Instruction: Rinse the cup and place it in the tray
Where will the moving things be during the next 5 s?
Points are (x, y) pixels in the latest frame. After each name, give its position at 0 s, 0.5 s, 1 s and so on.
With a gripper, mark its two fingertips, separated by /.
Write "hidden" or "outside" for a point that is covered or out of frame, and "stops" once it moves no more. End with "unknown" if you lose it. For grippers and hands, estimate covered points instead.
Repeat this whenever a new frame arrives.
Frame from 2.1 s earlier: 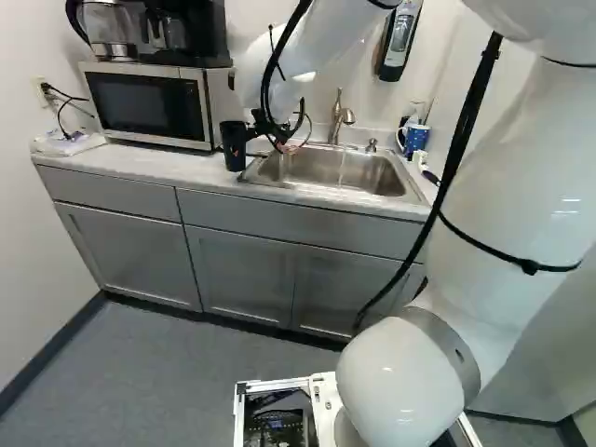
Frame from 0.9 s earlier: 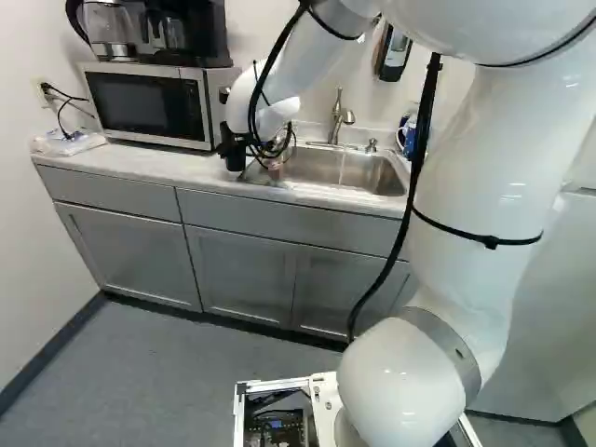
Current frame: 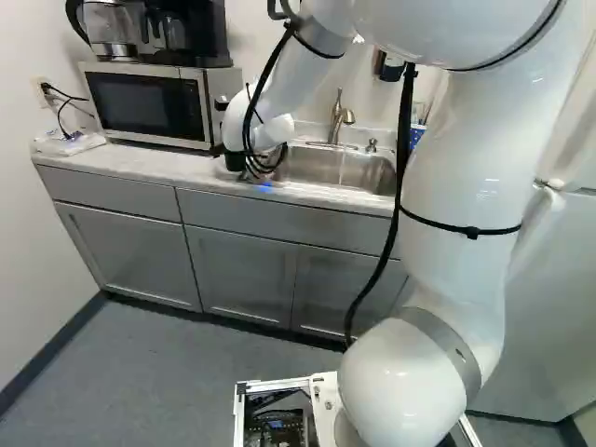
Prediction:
dark tumbler cup: (234, 146) (234, 146) (234, 146) (234, 146) (236, 145) (238, 142) (251, 130) (267, 127) (281, 126) (294, 128) (306, 135)
robot gripper: (210, 153)/(255, 155) (209, 152)/(254, 155) (211, 149)/(256, 152) (212, 146)/(257, 149) (223, 144)/(248, 146) (226, 141)/(250, 142) (239, 129)/(264, 131) (255, 126)/(279, 128) (269, 125)/(293, 127) (281, 127)/(306, 129) (294, 134)/(318, 136)

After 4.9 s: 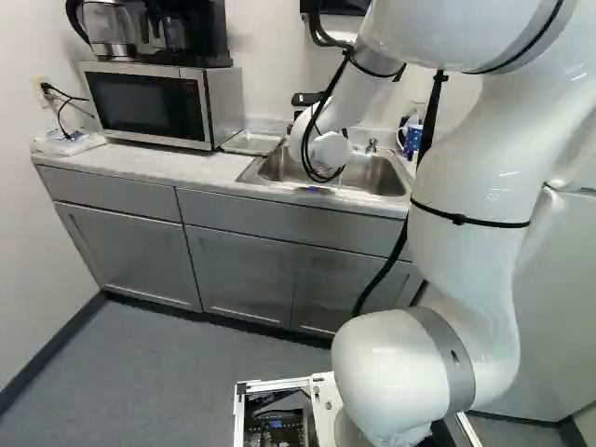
dark tumbler cup: (304, 133) (314, 143) hidden hidden hidden hidden hidden hidden hidden hidden hidden
robot gripper: (292, 132)/(316, 134) (302, 142)/(326, 144) (312, 145)/(336, 147) (325, 147)/(349, 149) (330, 147)/(354, 149) stops

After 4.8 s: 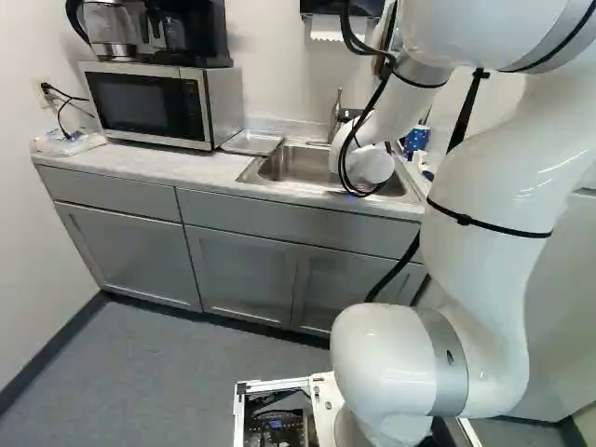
dark tumbler cup: hidden hidden hidden hidden hidden hidden hidden hidden (314, 141) (306, 132) (300, 127)
robot gripper: (334, 148)/(359, 150) (334, 148)/(359, 150) (334, 148)/(359, 150) (334, 148)/(359, 150) (334, 148)/(358, 150) (333, 148)/(357, 150) (325, 147)/(349, 149) (313, 145)/(337, 147) (302, 140)/(326, 142) (294, 131)/(318, 133) (288, 125)/(312, 128)

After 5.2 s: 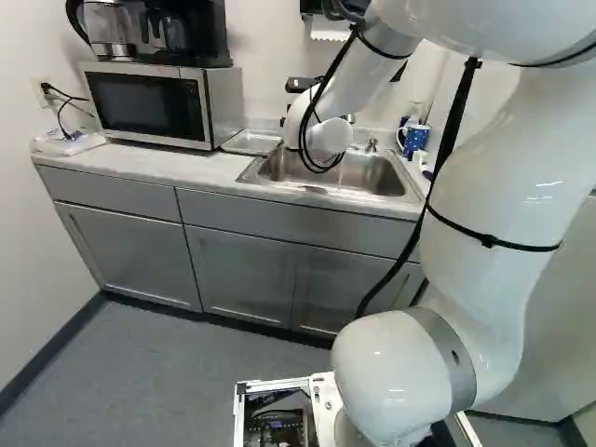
robot gripper: (286, 123)/(310, 126) (286, 119)/(307, 129) (287, 116)/(303, 130) (287, 113)/(299, 132) (288, 111)/(295, 133) (289, 109)/(292, 132) (291, 108)/(289, 130) stops

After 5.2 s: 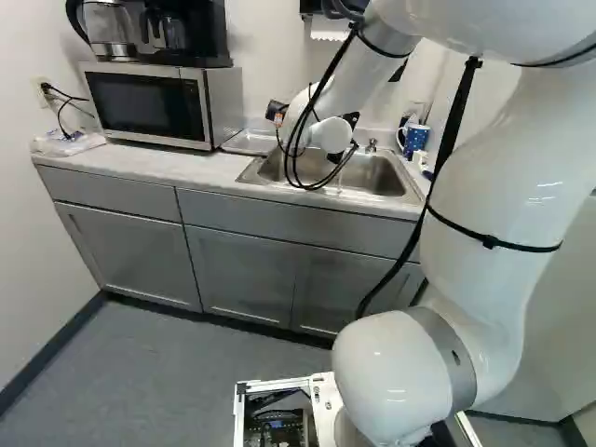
dark tumbler cup: (290, 117) (291, 118) (291, 120) (291, 121) (292, 122) (293, 123) (295, 124) (295, 124) (292, 121) (283, 112) (272, 109)
robot gripper: (293, 106)/(286, 129) (291, 106)/(290, 130) (289, 108)/(292, 131) (288, 110)/(295, 132) (286, 112)/(299, 132) (285, 115)/(302, 131) (284, 118)/(305, 128) (284, 120)/(307, 126) (280, 119)/(304, 122) (272, 111)/(295, 113) (261, 107)/(284, 110)

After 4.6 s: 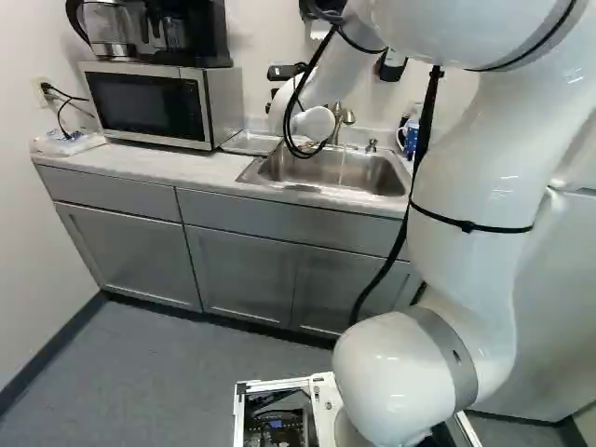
dark tumbler cup: (281, 111) (270, 109) (263, 111) (257, 118) (252, 129) stops
robot gripper: (270, 109)/(293, 112) (259, 107)/(281, 110) (251, 110)/(274, 112) (246, 117)/(268, 119) (242, 127)/(264, 129) (242, 128)/(264, 129) (238, 127)/(267, 129) (235, 126)/(271, 129) (235, 120)/(273, 123) (237, 114)/(275, 117) (240, 109)/(280, 112)

